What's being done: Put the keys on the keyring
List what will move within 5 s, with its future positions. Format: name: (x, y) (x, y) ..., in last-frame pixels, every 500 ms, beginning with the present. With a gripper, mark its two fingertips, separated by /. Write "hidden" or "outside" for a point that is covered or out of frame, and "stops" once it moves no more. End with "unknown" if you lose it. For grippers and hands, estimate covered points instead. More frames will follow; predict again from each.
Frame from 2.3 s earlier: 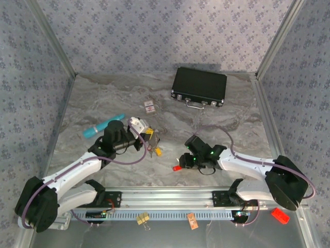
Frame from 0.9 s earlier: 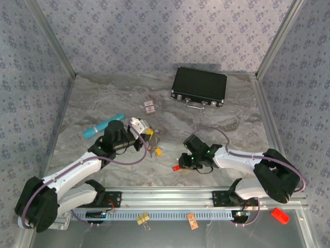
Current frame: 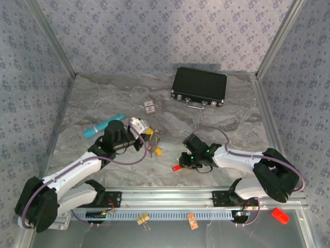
key with red tag: (177, 166) (175, 164) (170, 155) (168, 158) (166, 155) (163, 153) (163, 151) (163, 148) stops
keyring with tagged keys: (154, 145) (155, 146) (156, 149) (160, 159) stops
robot's left gripper: (153, 132)/(153, 132) (153, 132)/(153, 132) (154, 137)/(154, 137) (159, 149)/(159, 149) (159, 151)/(159, 151) (159, 151)/(159, 151) (159, 149)/(159, 149) (158, 146)/(158, 146) (157, 145)/(157, 145) (158, 146)/(158, 146) (161, 148)/(161, 148)
robot's right gripper: (181, 164)/(182, 164) (181, 164)/(181, 164) (176, 151)/(176, 151) (170, 155)/(170, 155) (165, 151)/(165, 151) (162, 150)/(162, 150) (163, 147)/(163, 147) (163, 143)/(163, 143) (165, 143)/(165, 142) stops

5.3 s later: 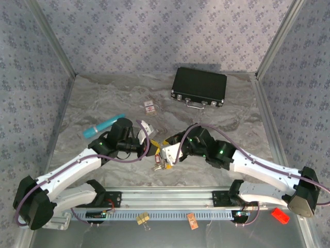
key with red tag: (161, 148) (161, 148) (161, 148) (162, 149) (162, 150) (162, 152) (164, 156) stops
robot's right gripper: (164, 144)/(164, 143) (164, 146)/(164, 146) (163, 147)/(163, 147) (165, 149)/(165, 149) (164, 149)/(164, 148) (171, 146)/(172, 141) (165, 150)/(166, 145) (163, 152)/(163, 150) stops

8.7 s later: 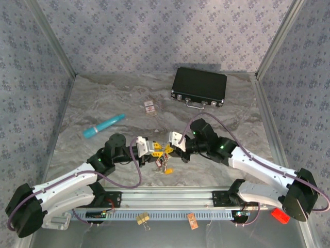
robot's right gripper: (165, 151)/(165, 151) (165, 151)/(165, 151) (168, 152)/(168, 146) (164, 151)/(164, 149) (166, 150)/(166, 150) (166, 150)/(166, 150) (164, 152)/(164, 151) (168, 152)/(169, 146) (170, 152)/(170, 145) (165, 152)/(166, 147) (164, 149)/(164, 149)

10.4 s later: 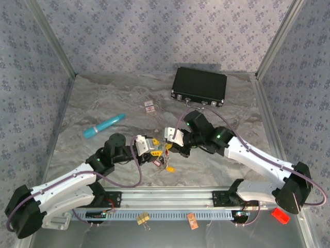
robot's right gripper: (166, 147)/(166, 147) (165, 150)/(165, 150) (166, 152)/(166, 146) (171, 149)/(172, 143) (172, 149)/(174, 142) (167, 151)/(168, 146) (165, 148)/(165, 148) (165, 151)/(165, 146) (164, 149)/(164, 149) stops

